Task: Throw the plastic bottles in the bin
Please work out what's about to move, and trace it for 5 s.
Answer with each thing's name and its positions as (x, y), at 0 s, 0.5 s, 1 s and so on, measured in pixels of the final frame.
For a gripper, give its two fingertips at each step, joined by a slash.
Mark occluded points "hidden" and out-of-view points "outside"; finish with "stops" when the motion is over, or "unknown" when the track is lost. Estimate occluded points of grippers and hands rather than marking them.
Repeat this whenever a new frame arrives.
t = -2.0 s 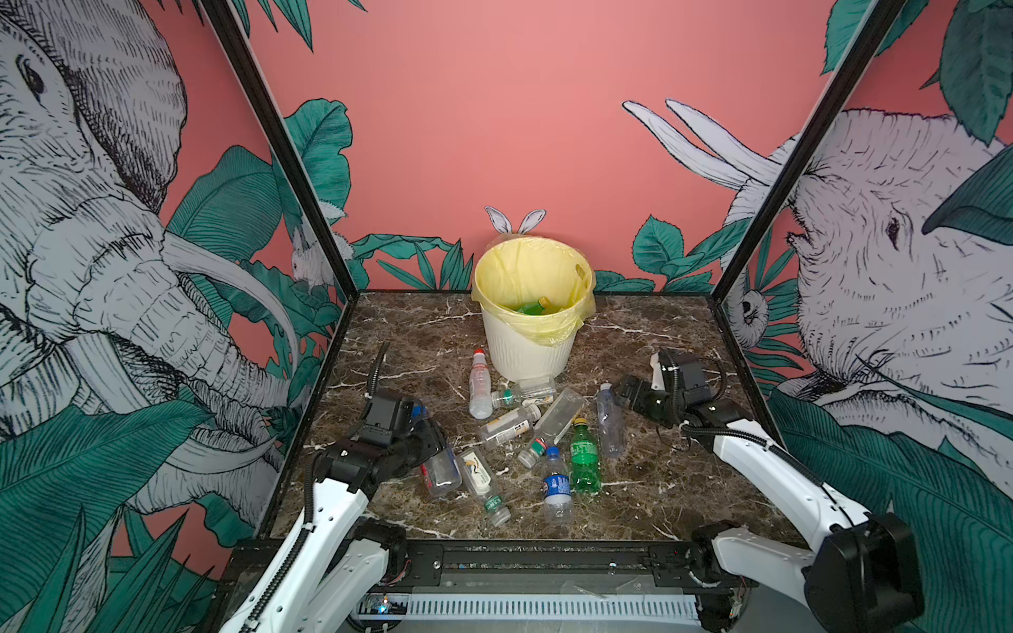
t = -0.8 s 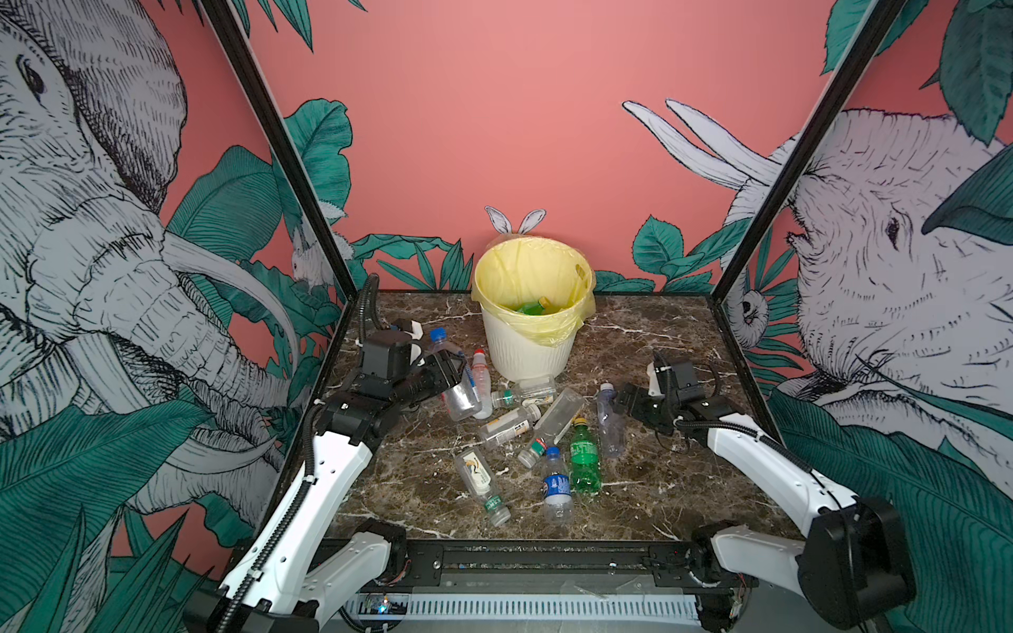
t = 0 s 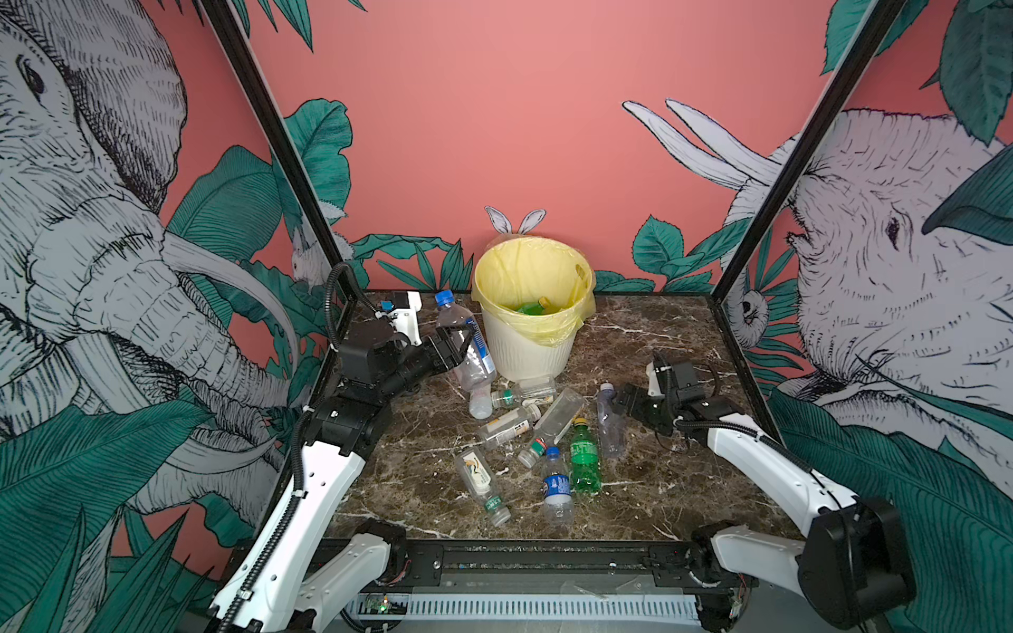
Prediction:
large clear bottle with blue cap: (462, 340) (481, 269) hidden hidden hidden hidden hidden hidden hidden hidden hidden
robot's left gripper: (456, 336)/(474, 328) (474, 268)/(491, 257) (485, 233)/(514, 215) (459, 284)/(493, 272) (443, 338)/(478, 327) (430, 372)/(467, 360) (427, 395)/(464, 382) (425, 411)/(461, 397) stops
robot's right gripper: (610, 400)/(641, 416) (612, 400)/(643, 416) (617, 396)/(649, 412) (621, 401)/(655, 414) (619, 407)/(654, 418) (615, 413)/(650, 424) (612, 417)/(645, 428) (606, 421)/(635, 431) (602, 422)/(627, 431) (600, 424)/(623, 432) (599, 426)/(617, 433)

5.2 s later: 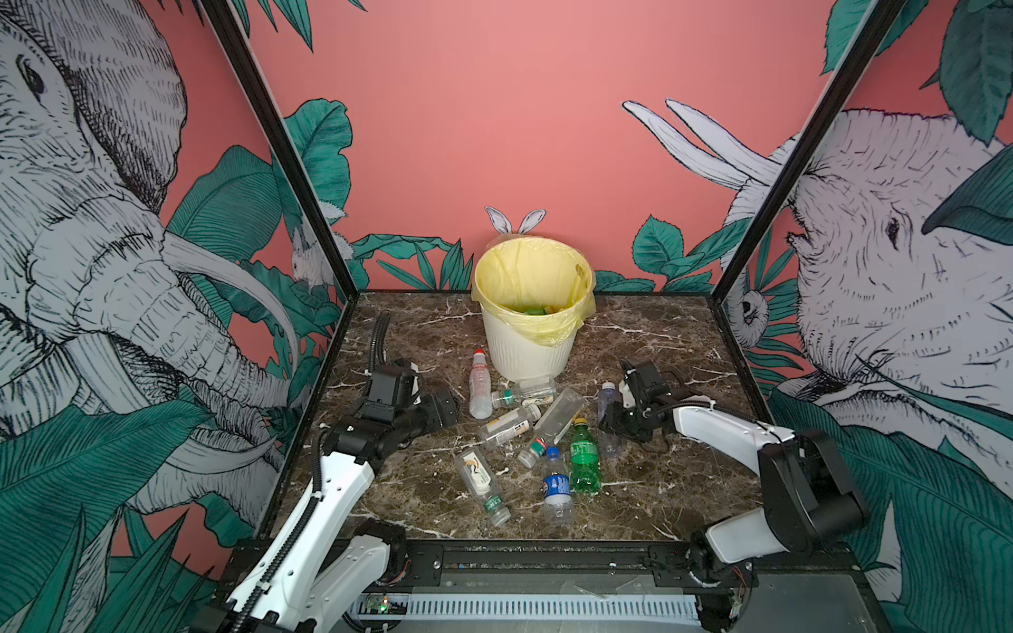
clear bottle with white cap: (609, 421) (609, 411) (607, 394) (605, 373) (605, 354) (605, 335) (574, 301) (539, 277) (520, 297) (530, 302) (540, 307)
robot's left gripper: (422, 419)/(458, 404) (422, 418)/(458, 403) (422, 418)/(458, 403) (423, 419)/(459, 403) (423, 418)/(459, 402) (423, 420)/(458, 404) (422, 424)/(457, 408) (422, 424)/(458, 407) (422, 426)/(456, 408) (422, 439)/(455, 418) (422, 455)/(454, 430)
robot's right gripper: (599, 426)/(615, 432) (600, 418)/(615, 424) (598, 403)/(612, 409) (595, 380)/(606, 386) (593, 371)/(603, 376) (594, 347)/(602, 351) (598, 334)/(606, 337) (551, 249)/(572, 261) (593, 294)/(619, 303) (598, 354)/(627, 365) (601, 377)/(630, 388)

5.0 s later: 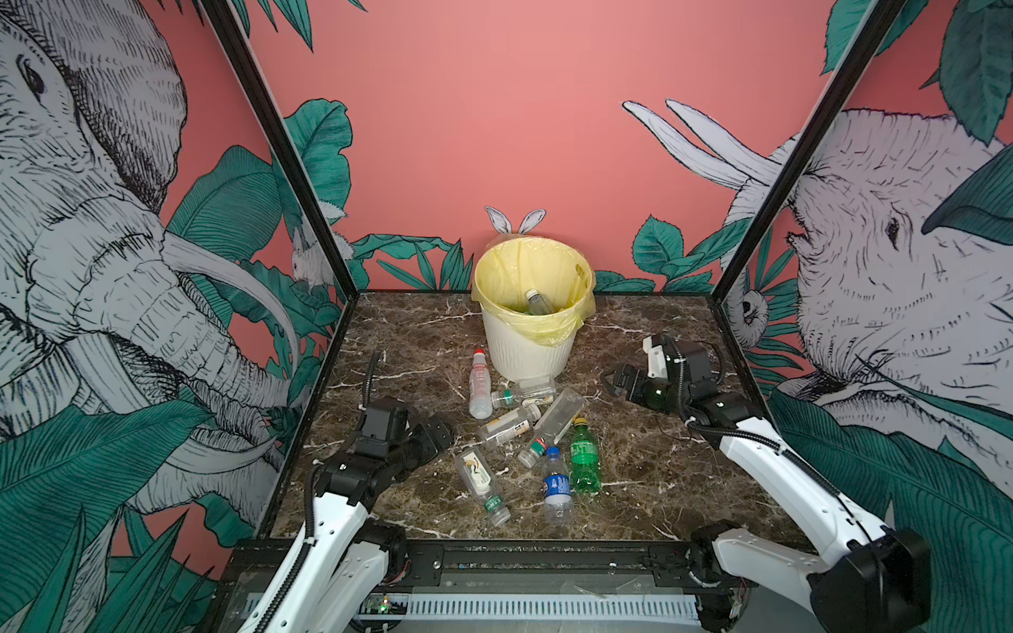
clear bottle with white and green labels: (483, 484) (483, 484) (483, 484) (483, 484) (482, 485) (480, 487) (475, 492) (464, 493) (449, 474) (454, 420) (464, 355)
robot's left gripper: (422, 455)/(454, 430) (429, 472)/(461, 446) (437, 479)/(472, 455) (453, 484)/(488, 462) (454, 486)/(488, 465) (458, 480)/(485, 464) (456, 479)/(479, 466) (446, 479)/(468, 471) (438, 452)/(461, 446) (440, 399)/(463, 393) (449, 330)/(472, 325)
robot's right gripper: (601, 377)/(630, 388) (602, 384)/(631, 397) (603, 391)/(632, 404) (604, 397)/(633, 410) (606, 398)/(635, 412) (606, 398)/(635, 412) (610, 403)/(638, 419) (608, 405)/(637, 421) (617, 394)/(646, 412) (612, 389)/(642, 406) (610, 383)/(639, 400)

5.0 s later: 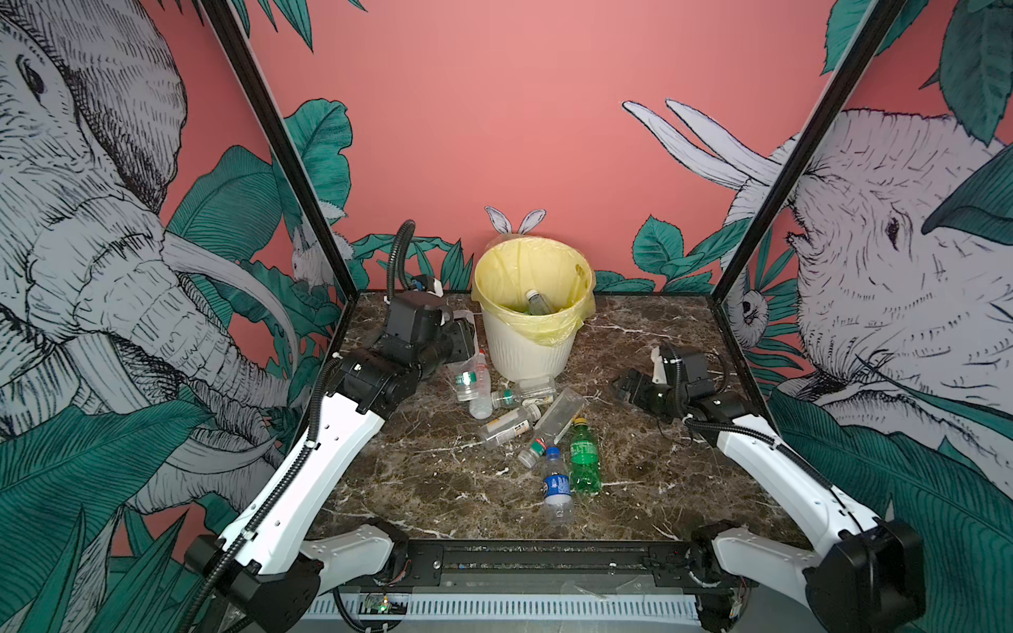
clear bottle with white and green labels: (464, 356) (465, 338) (501, 272) (534, 264) (557, 304) stops
robot's left gripper: (448, 333)/(472, 328) (451, 314)/(472, 308) (469, 281)/(487, 273) (507, 235)/(533, 214) (483, 231)/(513, 215) (464, 309)/(498, 301) (451, 356)/(488, 351) (441, 382)/(478, 376) (434, 401)/(472, 395) (431, 408)/(469, 400) (430, 411)/(468, 402)
robot's right gripper: (610, 383)/(639, 400) (610, 379)/(640, 396) (611, 379)/(641, 395) (615, 383)/(646, 399) (628, 381)/(659, 399) (633, 390)/(664, 411) (631, 400)/(665, 418) (620, 412)/(653, 426) (603, 423)/(635, 434) (590, 428)/(622, 438) (583, 440)/(612, 449)

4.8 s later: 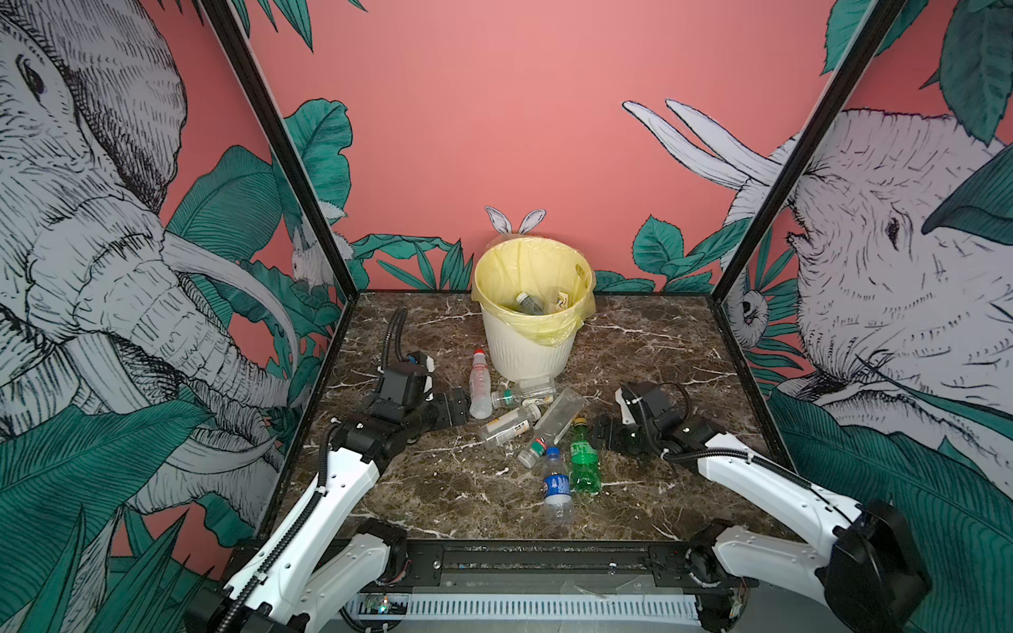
green bottle with yellow cap: (584, 457) (584, 457) (585, 457) (586, 456) (587, 456) (592, 451) (593, 438) (599, 414) (604, 387) (602, 354) (605, 353)
robot's right gripper: (585, 435)/(616, 445) (578, 443)/(606, 451) (573, 449)/(600, 456) (572, 454)/(596, 461) (574, 454)/(594, 460) (580, 449)/(598, 454) (580, 435)/(598, 441) (585, 410)/(601, 417) (594, 381)/(608, 390) (591, 342)/(602, 351) (595, 348)/(603, 356)

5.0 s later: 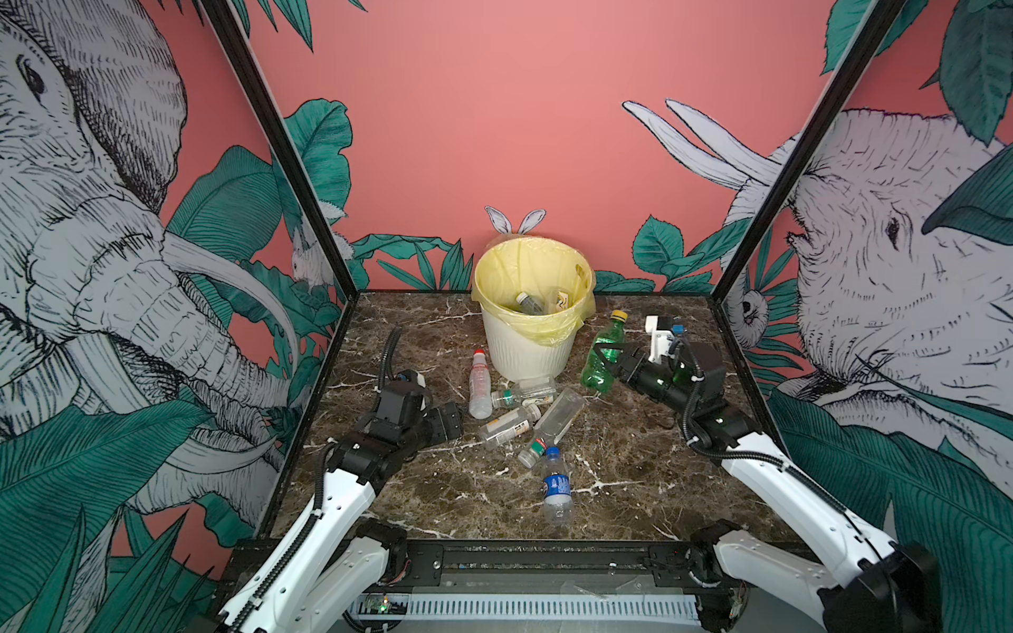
green bottle with yellow cap: (605, 353) (605, 318) (527, 286) (511, 304) stops
robot's left gripper: (424, 426)/(461, 414) (425, 428)/(462, 415) (426, 429)/(462, 415) (427, 426)/(463, 412) (433, 432)/(467, 416) (442, 440)/(476, 423) (452, 448)/(485, 429) (475, 467)/(511, 453) (499, 480)/(537, 467) (513, 479)/(552, 468) (531, 485)/(571, 478)
robot's right gripper: (595, 348)/(603, 356) (594, 316)/(602, 323) (543, 236)/(564, 252) (565, 260)/(588, 271) (589, 317)/(613, 328) (595, 351)/(620, 363) (601, 379)/(627, 391) (605, 390)/(632, 403) (607, 399)/(634, 413) (610, 415)/(637, 430) (610, 421)/(638, 435)

